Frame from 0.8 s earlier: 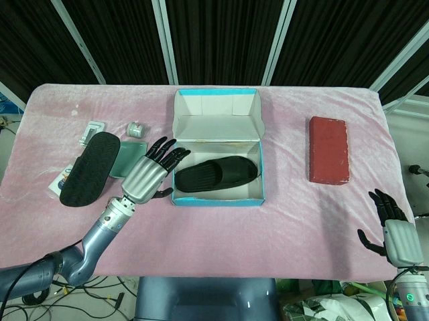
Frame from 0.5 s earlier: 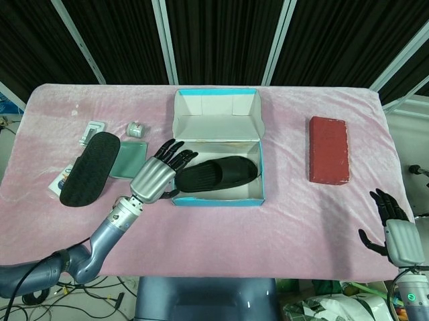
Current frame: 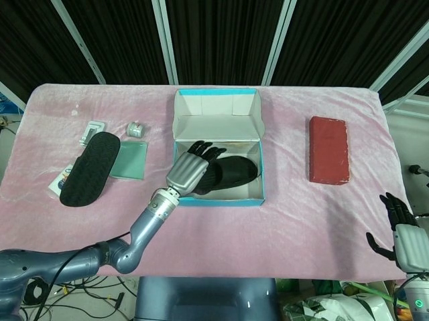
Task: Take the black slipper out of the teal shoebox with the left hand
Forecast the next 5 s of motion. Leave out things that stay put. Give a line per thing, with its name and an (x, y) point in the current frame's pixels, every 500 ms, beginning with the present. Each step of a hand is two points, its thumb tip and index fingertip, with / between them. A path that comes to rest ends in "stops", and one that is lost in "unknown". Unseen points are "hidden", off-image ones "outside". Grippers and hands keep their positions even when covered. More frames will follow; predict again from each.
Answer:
black slipper: (217, 174) (217, 174) (217, 174) (217, 170) (214, 166) (220, 160) (211, 148) (168, 151) (119, 176) (129, 189) (128, 189)
left robot hand: (206, 191)/(226, 150) (221, 190)/(238, 152) (223, 191)/(237, 154) (221, 187)/(229, 152) (217, 183)/(220, 148) (219, 180)/(221, 142) (208, 172)/(207, 130) (163, 175)/(163, 133) (113, 191)/(115, 155) (126, 197)/(115, 155) (74, 216)/(48, 169)
right robot hand: (367, 233)/(380, 195) (375, 236)/(391, 199) (381, 237)/(397, 200) (381, 237)/(397, 200) (381, 237)/(397, 200) (381, 237)/(398, 200) (376, 234)/(391, 197) (368, 230)/(380, 192) (362, 227)/(373, 190) (364, 227)/(375, 189) (355, 221)/(362, 183)

